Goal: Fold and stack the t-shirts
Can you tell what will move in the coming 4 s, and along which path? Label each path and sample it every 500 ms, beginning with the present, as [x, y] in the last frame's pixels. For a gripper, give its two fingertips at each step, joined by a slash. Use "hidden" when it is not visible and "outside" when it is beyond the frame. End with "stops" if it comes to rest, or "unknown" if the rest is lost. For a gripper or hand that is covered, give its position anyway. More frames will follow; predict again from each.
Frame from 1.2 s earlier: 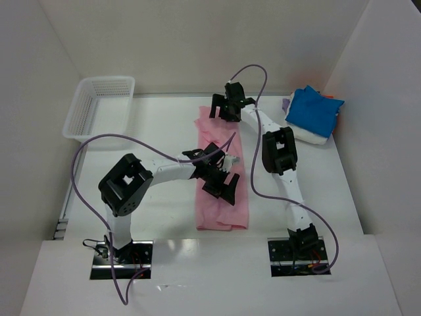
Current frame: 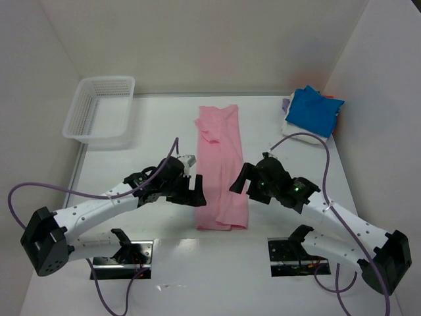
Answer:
pink t-shirt: [221, 168] [221, 168] [221, 168] [221, 168] [221, 168] [221, 168] [221, 165] [219, 152] [218, 147]
robot's left gripper: [187, 201]/[205, 203] [185, 210]/[204, 213] [184, 214]/[203, 216] [189, 216]/[206, 217] [191, 223]/[208, 221] [195, 223]/[206, 221] [198, 221]/[198, 221] [201, 190]/[201, 190] [196, 165]/[196, 165]
robot's right gripper: [231, 188]/[249, 196] [238, 210]/[256, 220] [238, 217]/[254, 225] [240, 220]/[247, 224] [240, 218]/[245, 221] [241, 217]/[244, 219] [243, 218]/[243, 218] [240, 181]/[240, 181] [240, 159]/[240, 159]

